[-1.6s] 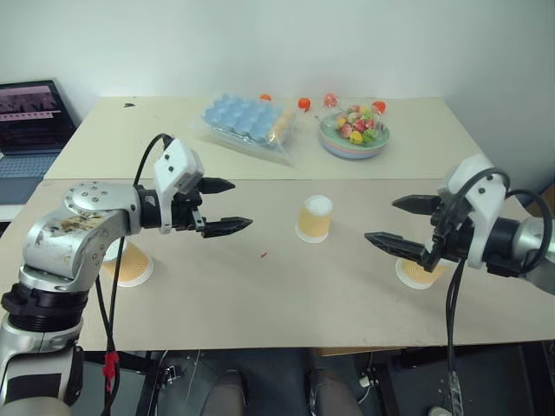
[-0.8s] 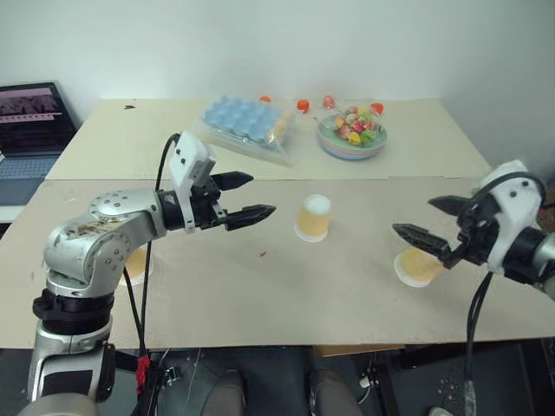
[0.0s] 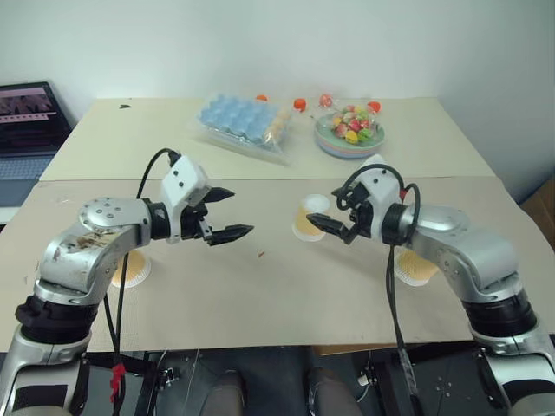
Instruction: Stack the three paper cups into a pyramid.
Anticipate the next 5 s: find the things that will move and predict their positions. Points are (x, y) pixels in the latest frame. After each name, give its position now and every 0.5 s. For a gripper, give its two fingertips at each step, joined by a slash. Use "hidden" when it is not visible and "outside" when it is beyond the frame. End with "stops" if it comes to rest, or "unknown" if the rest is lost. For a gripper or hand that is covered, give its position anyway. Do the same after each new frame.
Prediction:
yellow paper cup: (313, 218) (311, 217) (308, 217) (291, 219) (236, 235) (233, 248) stops
left gripper: (254, 226)/(235, 194) (250, 220)/(228, 187) (244, 214)/(219, 181) (225, 206)/(201, 173) (212, 195)/(186, 161) (219, 194)/(193, 160) (227, 202)/(203, 166) (205, 219)/(185, 180) (179, 232)/(162, 190) (205, 231)/(193, 192) (217, 223)/(208, 185)
right gripper: (306, 216)/(331, 192) (299, 215)/(321, 192) (293, 213)/(312, 191) (278, 213)/(296, 193) (220, 229)/(238, 206) (215, 245)/(232, 220) (216, 236)/(235, 210) (276, 225)/(298, 202) (367, 224)/(391, 204) (422, 239)/(453, 221) (432, 256)/(465, 245)

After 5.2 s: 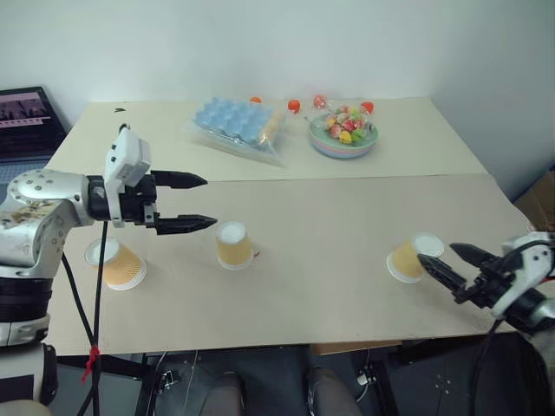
yellow paper cup: (415, 257) (408, 256) (363, 252) (318, 248) (282, 247) (272, 250) (273, 250) (275, 250) (275, 250) (275, 250) (270, 249)
left gripper: (218, 220)/(208, 182) (219, 222)/(208, 183) (218, 220)/(207, 180) (218, 218)/(206, 178) (219, 216)/(206, 175) (221, 215)/(208, 174) (227, 216)/(214, 175) (228, 214)/(214, 173) (224, 209)/(208, 168) (220, 204)/(203, 164) (220, 212)/(203, 171)
right gripper: (417, 255)/(449, 244) (400, 247)/(431, 235) (353, 243)/(380, 228) (306, 240)/(330, 222) (268, 240)/(290, 220) (252, 245)/(276, 223) (272, 239)/(294, 215) (292, 241)/(310, 217) (297, 253)/(313, 227) (302, 265)/(316, 237) (289, 256)/(303, 227)

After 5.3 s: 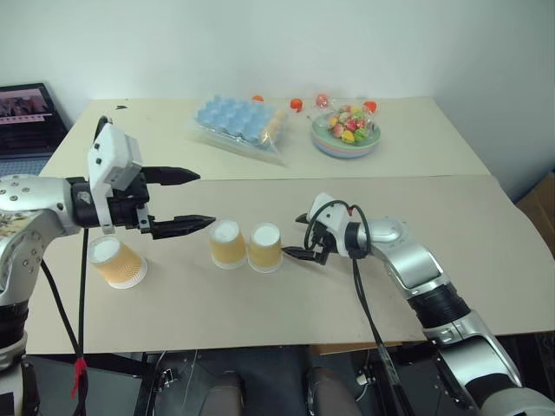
yellow paper cup: (117, 263) (117, 263) (117, 263) (117, 263) (117, 263) (117, 261) (118, 252) (142, 212) (209, 185) (236, 198) (245, 206)
left gripper: (217, 218)/(200, 177) (218, 219)/(202, 178) (196, 211)/(175, 176) (121, 226)/(86, 201) (94, 255)/(51, 243) (126, 254)/(86, 244) (129, 238)/(92, 231) (157, 198)/(122, 187) (226, 177)/(201, 152) (251, 195)/(234, 164) (260, 205)/(245, 174)
right gripper: (281, 249)/(295, 220) (306, 265)/(319, 235) (306, 228)/(314, 192) (296, 231)/(306, 200) (292, 230)/(301, 199) (295, 225)/(305, 194) (298, 225)/(309, 193) (307, 227)/(319, 194) (324, 238)/(338, 205) stops

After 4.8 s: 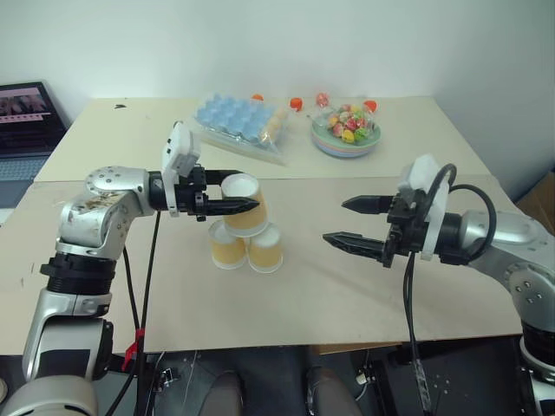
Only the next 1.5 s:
left gripper: (259, 204)/(244, 173) (261, 207)/(247, 176) (263, 211)/(257, 176) (270, 195)/(265, 157)

